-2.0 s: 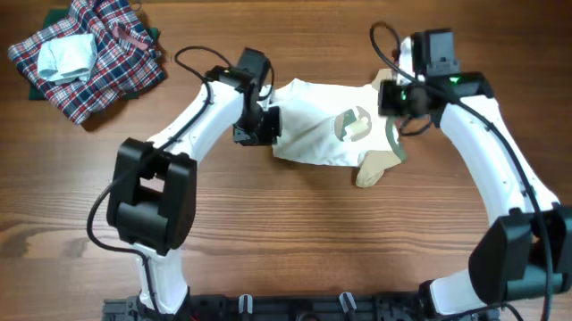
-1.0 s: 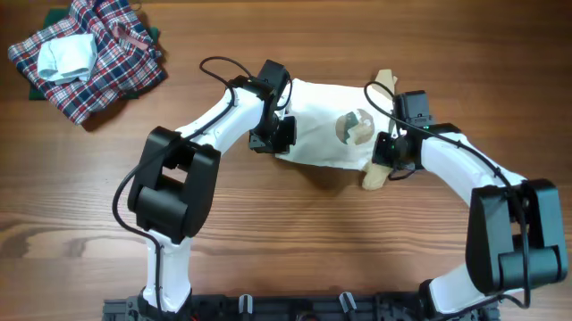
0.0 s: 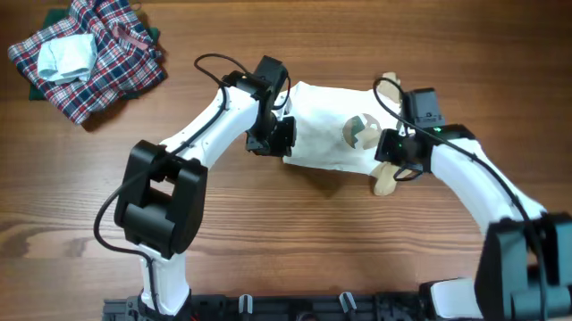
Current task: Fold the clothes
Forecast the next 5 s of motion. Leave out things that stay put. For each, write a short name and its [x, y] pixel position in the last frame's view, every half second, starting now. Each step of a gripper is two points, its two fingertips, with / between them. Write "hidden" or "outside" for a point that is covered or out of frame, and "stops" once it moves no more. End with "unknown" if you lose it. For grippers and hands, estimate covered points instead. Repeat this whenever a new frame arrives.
white baby onesie with tan sleeves: [346, 129] [346, 129] [346, 129] [346, 131] [345, 137] [345, 137] [345, 137] [345, 137] [345, 143] stops
robot's left gripper: [285, 154]/[290, 154] [276, 151]/[300, 150] [275, 151]/[301, 150] stops
robot's right gripper: [381, 150]/[404, 157] [380, 178]/[409, 188] [372, 185]/[391, 192] [380, 192]/[380, 192] [375, 194]/[381, 197] [374, 200]/[387, 205] [371, 193]/[384, 199] [373, 191]/[374, 192] [374, 205]/[374, 205] [362, 190]/[383, 199] [355, 219]/[375, 226]

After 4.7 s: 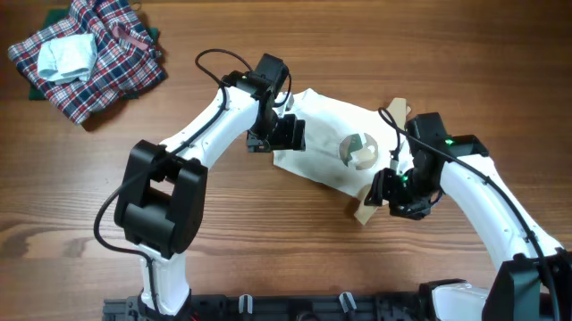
white baby onesie with tan sleeves: [345, 147] [345, 147] [345, 147] [344, 148] [343, 150] [343, 150] [344, 150] [349, 149] [362, 152] stops
robot's left gripper: [273, 149]/[304, 148] [273, 148]/[304, 147] [273, 148]/[304, 147] [273, 148]/[304, 147] [273, 148]/[304, 147] [273, 148]/[304, 147] [273, 148]/[304, 147] [273, 148]/[305, 147] [277, 141]/[307, 140] [278, 135]/[311, 135] [272, 143]/[310, 142]
robot's right gripper: [367, 203]/[390, 212] [350, 216]/[370, 223] [356, 213]/[366, 217] [350, 218]/[351, 218] [348, 221]/[362, 229] [372, 204]/[379, 207] [384, 196]/[384, 196] [403, 193]/[403, 193] [427, 188]/[428, 189] [447, 179]/[449, 181] [415, 170]/[433, 183]

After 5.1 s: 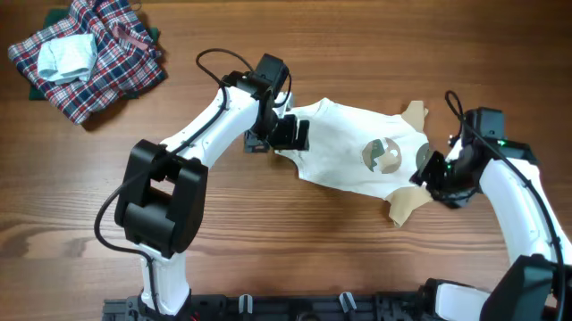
white baby onesie with tan sleeves: [363, 152] [363, 152] [363, 152] [363, 152] [363, 152] [363, 152] [362, 152] [360, 152] [358, 149] [355, 144] [352, 141]
robot's left gripper: [269, 150]/[307, 149] [276, 155]/[314, 154] [278, 153]/[315, 152] [280, 154]/[312, 153] [287, 155]/[303, 155] [286, 161]/[310, 157] [300, 160]/[310, 158] [301, 165]/[302, 165] [303, 159]/[303, 159] [303, 143]/[303, 143] [300, 132]/[300, 132]
robot's right gripper: [412, 181]/[431, 195] [398, 198]/[416, 214] [396, 205]/[412, 222] [398, 208]/[408, 220] [397, 211]/[401, 215] [397, 210]/[401, 215] [397, 210]/[401, 215] [395, 213]/[396, 213] [395, 196]/[395, 196] [405, 179]/[405, 179] [411, 170]/[412, 170]

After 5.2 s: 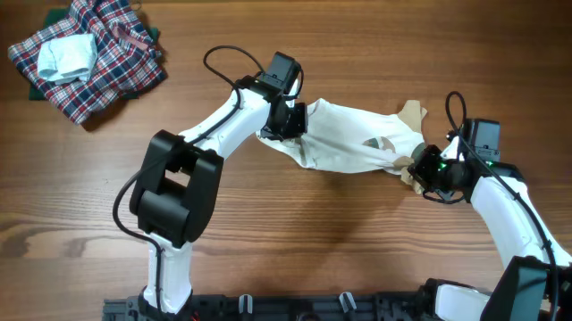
white baby onesie with tan sleeves: [351, 140] [346, 143] [344, 144] [344, 144] [344, 144] [344, 144] [344, 144] [343, 142] [340, 140] stops
robot's left gripper: [297, 133]/[302, 132] [285, 155]/[322, 148] [293, 154]/[326, 148] [305, 173]/[338, 167] [309, 171]/[340, 163] [321, 170]/[327, 168] [320, 172]/[321, 172] [314, 162]/[314, 162] [283, 137]/[285, 136] [277, 151]/[307, 141] [305, 169]/[338, 156]
robot's right gripper: [411, 169]/[411, 169] [409, 168]/[409, 169] [409, 168]/[409, 169] [409, 169]/[409, 170] [407, 171]/[407, 171] [406, 172]/[407, 173] [406, 172]/[406, 172] [400, 164]/[400, 165] [405, 155]/[405, 155] [409, 149]/[409, 149] [409, 149]/[409, 149]

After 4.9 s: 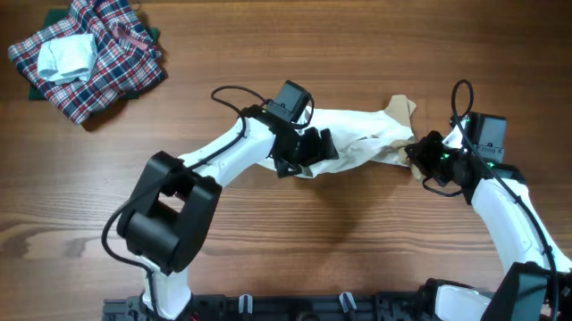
robot's left gripper: [303, 169]/[338, 156] [314, 161]/[337, 152] [326, 156]/[326, 156] [307, 144]/[307, 144] [303, 131]/[303, 131] [303, 123]/[303, 123] [298, 122]/[298, 122] [296, 125]/[297, 125] [292, 129]/[299, 127] [297, 133]/[320, 130] [317, 147]/[347, 146]
robot's right gripper: [409, 149]/[409, 149] [409, 149]/[409, 149] [409, 149]/[409, 149] [408, 138]/[409, 139] [412, 139]/[412, 139] [413, 144]/[413, 145] [416, 129]/[417, 129] [402, 119]/[404, 121] [394, 97]/[421, 115] [398, 65]/[430, 83] [392, 109]/[423, 131]

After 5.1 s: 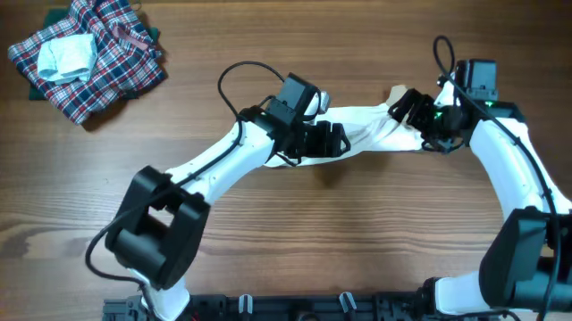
robot's left gripper: [318, 148]/[349, 147] [321, 144]/[351, 143] [319, 143]/[349, 142] [317, 145]/[348, 143] [314, 146]/[346, 145] [313, 147]/[346, 145] [311, 148]/[345, 146] [298, 150]/[335, 148] [293, 148]/[331, 149] stops
robot's right gripper: [391, 112]/[421, 134] [388, 109]/[412, 130] [398, 107]/[400, 109] [402, 91]/[403, 91] [417, 112]/[418, 113] [405, 108]/[405, 109] [400, 110]/[400, 111] [414, 111]/[416, 113] [413, 106]/[416, 108] [399, 110]/[402, 112] [378, 107]/[380, 108]

